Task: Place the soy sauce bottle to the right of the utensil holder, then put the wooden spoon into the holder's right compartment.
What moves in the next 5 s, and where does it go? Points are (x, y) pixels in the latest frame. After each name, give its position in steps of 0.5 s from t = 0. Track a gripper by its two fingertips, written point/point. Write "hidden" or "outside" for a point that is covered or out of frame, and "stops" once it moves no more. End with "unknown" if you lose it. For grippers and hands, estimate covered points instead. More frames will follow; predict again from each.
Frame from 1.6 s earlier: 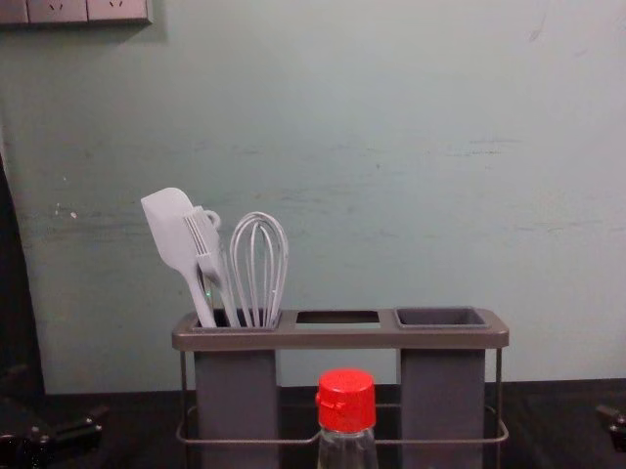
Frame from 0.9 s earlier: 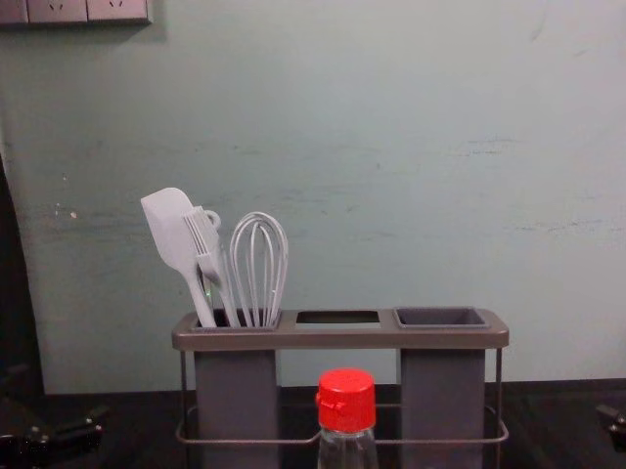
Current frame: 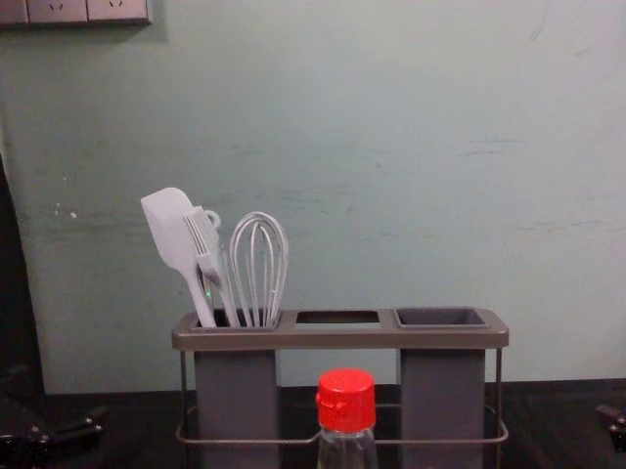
soy sauce bottle with red cap: (346, 430) (346, 430) (346, 430) (346, 430) (346, 430) (346, 430) (346, 430) (354, 427) (368, 423) (429, 415) (529, 403)
right gripper: (601, 413)/(624, 376) (613, 394)/(624, 360) (623, 379)/(624, 347) outside (390, 466)/(451, 399) (309, 454)/(377, 384) (289, 445)/(353, 376) (296, 432)/(352, 371) (314, 413)/(359, 367) (377, 390)/(415, 354) (480, 358)/(519, 326)

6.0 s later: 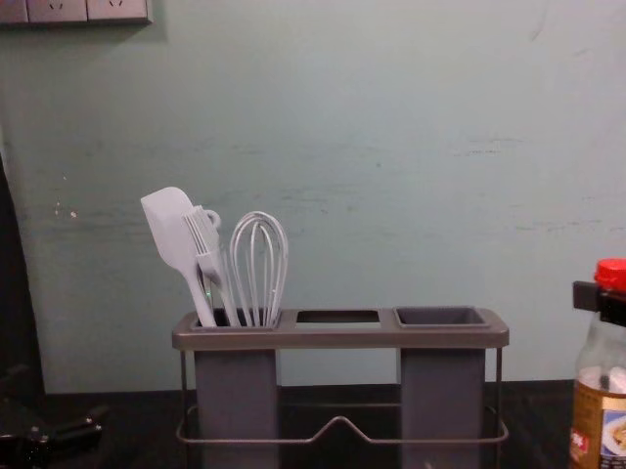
soy sauce bottle with red cap: (605, 383) (576, 384) (567, 392) (566, 395) stops
right gripper: (577, 295)/(608, 278) (541, 309)/(574, 291) (531, 321)/(563, 302) (527, 327)/(565, 305) (523, 329)/(570, 301) (518, 331)/(575, 298) (580, 279)/(624, 250) (551, 355)/(593, 284) (454, 458)/(505, 424) (399, 467)/(451, 467) (358, 467)/(405, 467)

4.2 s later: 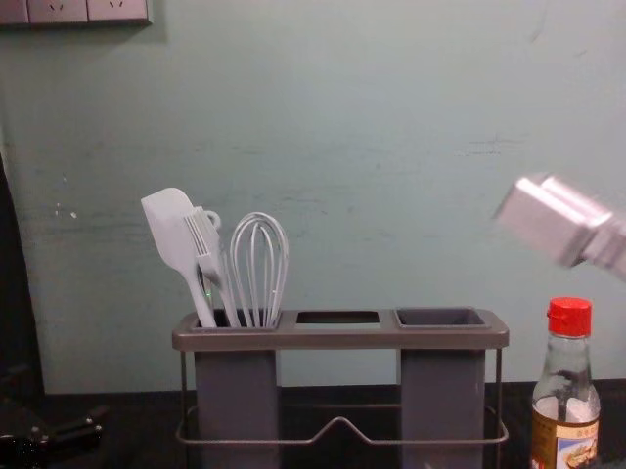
right gripper: (425, 467)/(479, 467) (381, 467)/(432, 467) (344, 467)/(389, 467) (322, 467)/(366, 467) (326, 467)/(370, 467) (332, 467)/(376, 467) (333, 467)/(373, 467) (340, 467)/(365, 467) (346, 467)/(361, 467) stops

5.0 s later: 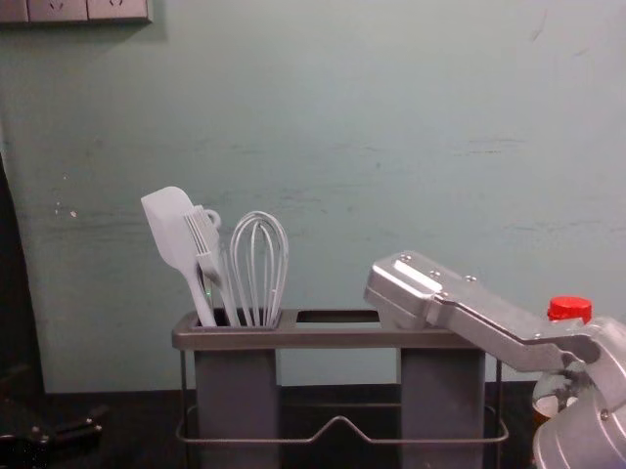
wooden spoon: hidden (437, 430) (462, 292) (443, 167) (428, 129) (412, 151) (410, 183) (414, 242) (433, 293) (456, 323) (462, 328)
right gripper: (348, 467)/(358, 467) (377, 430)/(393, 410) (379, 226)/(401, 209) (367, 74)/(389, 69) (358, 38)/(379, 38) (349, 73)/(370, 71) (349, 108)/(369, 103) (370, 171)/(388, 163) (405, 231)/(422, 221) (412, 260)/(452, 235) (412, 264)/(458, 235)

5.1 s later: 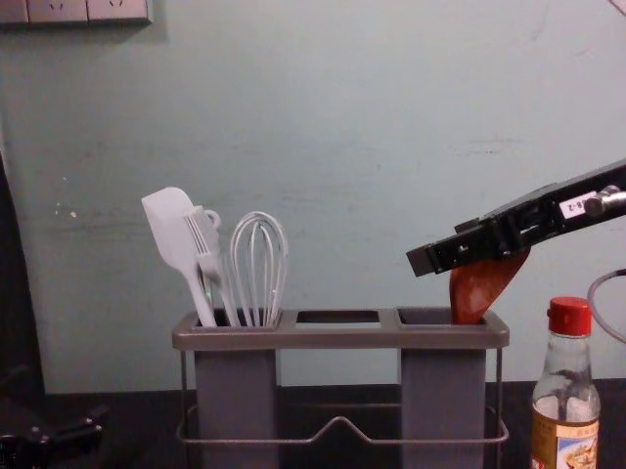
right gripper: (412, 264)/(458, 235) (408, 265)/(464, 233) (415, 233)/(478, 197) (467, 240)/(507, 209) (549, 273)/(544, 254) (587, 384)/(601, 356) (597, 447)/(624, 410) (595, 459)/(624, 420) stops

